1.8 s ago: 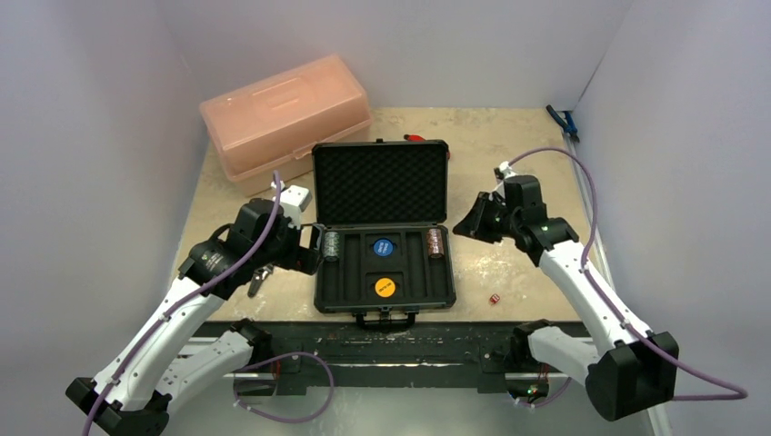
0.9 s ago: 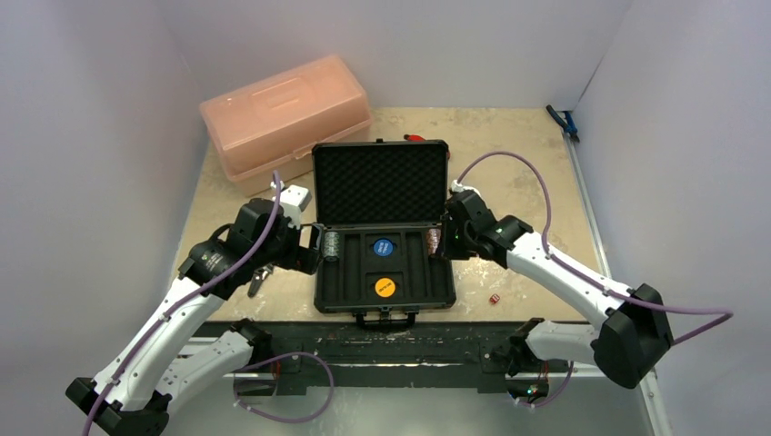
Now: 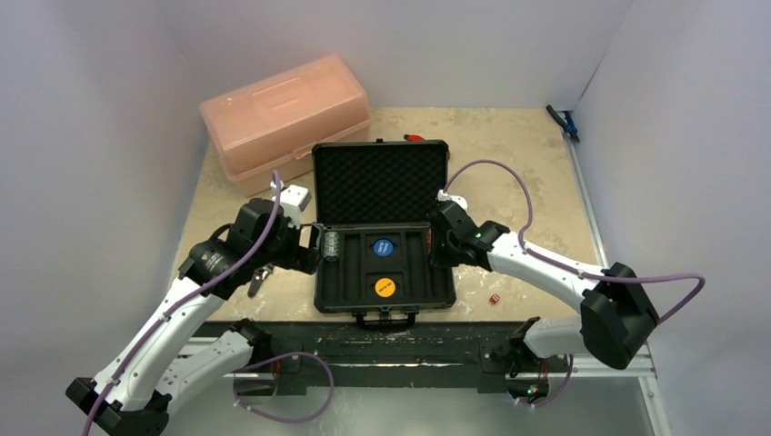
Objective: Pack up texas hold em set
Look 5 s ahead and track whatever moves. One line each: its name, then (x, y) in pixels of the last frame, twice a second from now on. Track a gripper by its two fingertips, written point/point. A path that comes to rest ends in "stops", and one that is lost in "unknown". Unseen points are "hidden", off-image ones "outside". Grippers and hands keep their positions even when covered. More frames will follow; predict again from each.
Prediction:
robot's right gripper: (431, 260)/(435, 260) (430, 261)/(434, 261) (428, 261)/(434, 261) (426, 261)/(440, 261) (422, 262)/(438, 262) (414, 258)/(448, 259) (434, 253)/(469, 261) (465, 266)/(497, 286) (478, 276)/(504, 299) (486, 281)/(503, 299) (484, 288)/(495, 300)

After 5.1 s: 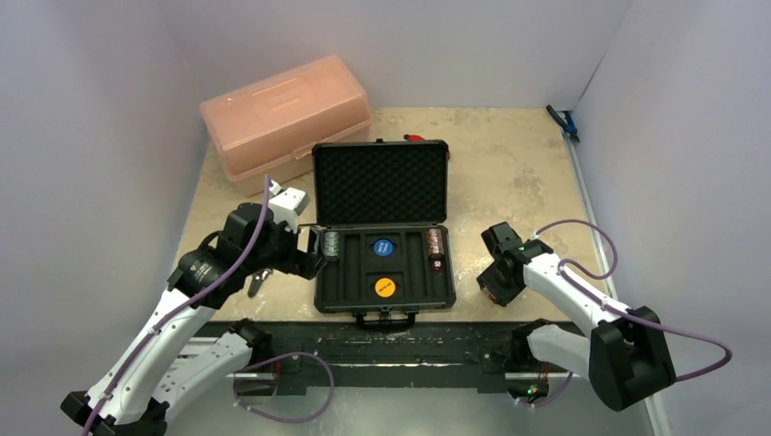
robot's left gripper: (296, 246)/(326, 259) (295, 246)/(326, 259) (295, 246)/(325, 258) (291, 244)/(323, 256) (290, 243)/(321, 254) (287, 242)/(319, 253) (277, 239)/(311, 249) (256, 237)/(294, 243) (241, 237)/(282, 240) stops
robot's right gripper: (484, 289)/(495, 300) (488, 292)/(492, 296) (487, 273)/(491, 277) (479, 245)/(484, 248) (449, 234)/(453, 236) (426, 231)/(431, 233) (382, 234)/(387, 234) (343, 247)/(348, 247) (326, 255)/(331, 254) (324, 268)/(330, 267) (327, 267)/(332, 266)

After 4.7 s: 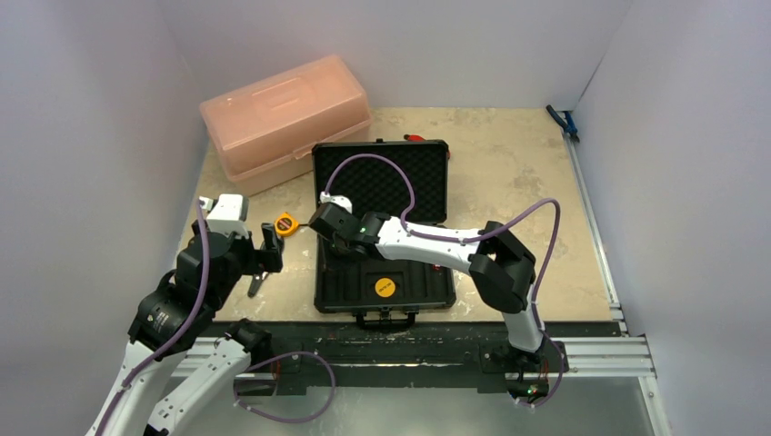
robot's left gripper: (240, 238)/(281, 240) (239, 238)/(280, 240) (239, 238)/(281, 240) (240, 238)/(281, 241) (240, 238)/(281, 241) (240, 238)/(281, 241) (240, 238)/(281, 241) (242, 238)/(282, 241) (265, 241)/(303, 246) (273, 237)/(309, 244) (273, 237)/(308, 244)
robot's right gripper: (325, 267)/(330, 267) (329, 268)/(335, 267) (328, 263)/(334, 262) (330, 262)/(336, 262) (326, 262)/(337, 261) (320, 262)/(337, 261) (322, 258)/(339, 257) (363, 260)/(379, 259) (419, 238)/(436, 239) (436, 168)/(456, 173) (439, 158)/(446, 159)

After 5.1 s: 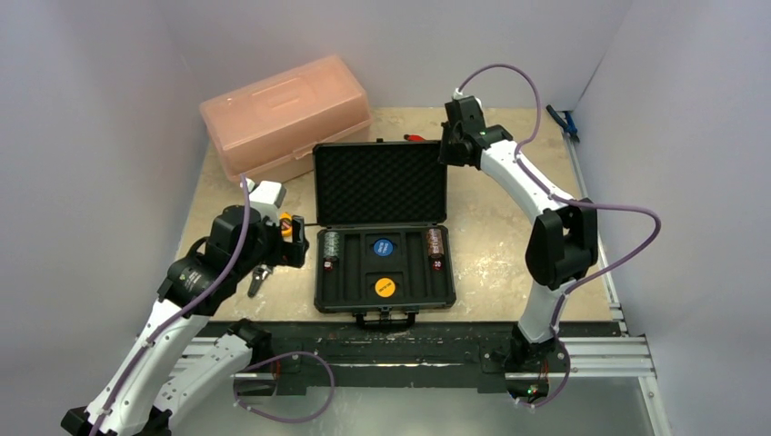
red die: (437, 265) (435, 262) (443, 247) (446, 249) stops
red die: (328, 264) (331, 244) (363, 191) (369, 187) (370, 187) (370, 187) (370, 187) (370, 186) (371, 184) stops
black poker case: (383, 230) (387, 220) (422, 190) (432, 190) stops
robot's left gripper: (272, 236)/(308, 243) (281, 242)/(314, 247) (309, 250)/(336, 251) (320, 246)/(346, 247) (323, 250)/(348, 250) (325, 257)/(349, 257) (326, 263)/(350, 263) (350, 250)/(359, 249) (368, 237)/(372, 236) stops
robot's right gripper: (444, 159)/(446, 159) (463, 161)/(463, 161) (512, 166)/(512, 166) (508, 155)/(526, 168) (504, 124)/(535, 146) (524, 87)/(542, 100) (515, 125)/(523, 130) (502, 143)/(508, 147) (496, 141)/(500, 144) (492, 135)/(495, 137) (474, 149)/(477, 152)

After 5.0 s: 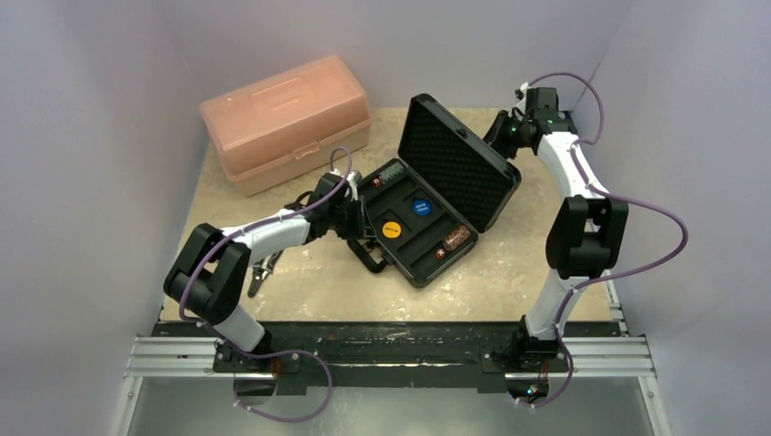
black poker case: (434, 191) (428, 195) (424, 199) (416, 209) (414, 211) (413, 215) stops
robot's left gripper: (373, 235)/(376, 235) (372, 230)/(376, 230) (384, 216)/(387, 215) (399, 190)/(401, 188) (398, 194)/(400, 193) (385, 216)/(388, 215) (376, 226)/(379, 225) (368, 222)/(372, 221) (339, 217)/(368, 210) (317, 224)/(348, 215) (321, 251)/(347, 248)
robot's right gripper: (474, 149)/(478, 151) (456, 156)/(460, 158) (448, 161)/(451, 162) (436, 169)/(440, 170) (430, 172)/(434, 173) (414, 180)/(424, 182) (403, 190)/(414, 190) (397, 195)/(410, 195) (392, 204)/(406, 204) (400, 198)/(418, 195) (399, 219)/(420, 211)

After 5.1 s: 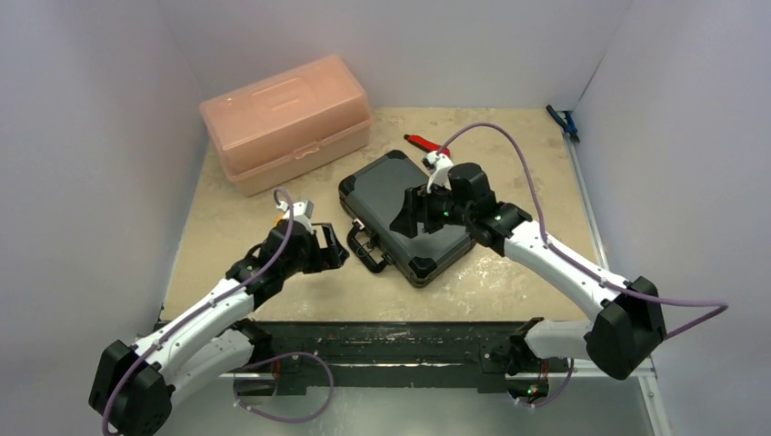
robot's left gripper: (322, 257)/(347, 253) (321, 266)/(345, 263) (317, 276)/(341, 273) (323, 275)/(343, 273) (336, 264)/(350, 262) (342, 258)/(352, 257) (348, 256)/(354, 255) (354, 254)/(357, 254) (359, 254)/(359, 254) (359, 253)/(360, 253) (370, 238)/(370, 238)
robot's right gripper: (391, 226)/(410, 218) (377, 241)/(380, 239) (376, 243)/(376, 243) (373, 248)/(373, 248) (382, 237)/(382, 237) (391, 219)/(391, 219) stops

